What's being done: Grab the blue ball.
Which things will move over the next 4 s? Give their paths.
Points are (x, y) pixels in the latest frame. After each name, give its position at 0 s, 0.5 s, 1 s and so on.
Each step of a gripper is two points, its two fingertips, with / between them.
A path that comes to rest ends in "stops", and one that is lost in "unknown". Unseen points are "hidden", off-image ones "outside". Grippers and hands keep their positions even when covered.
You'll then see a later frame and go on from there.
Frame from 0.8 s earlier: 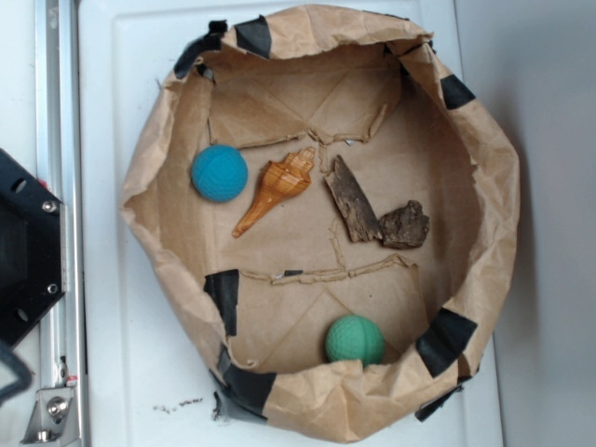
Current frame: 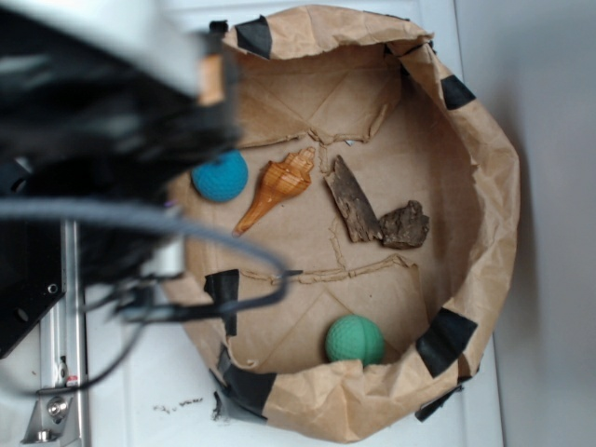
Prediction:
black robot gripper: (107, 158)/(210, 154) (159, 160)/(253, 159) (210, 162)/(297, 164) (216, 159)/(296, 169) (191, 154)/(265, 175) (188, 162)/(254, 184) (195, 164)/(248, 182) (215, 159)/(268, 170) (244, 148)/(306, 152)

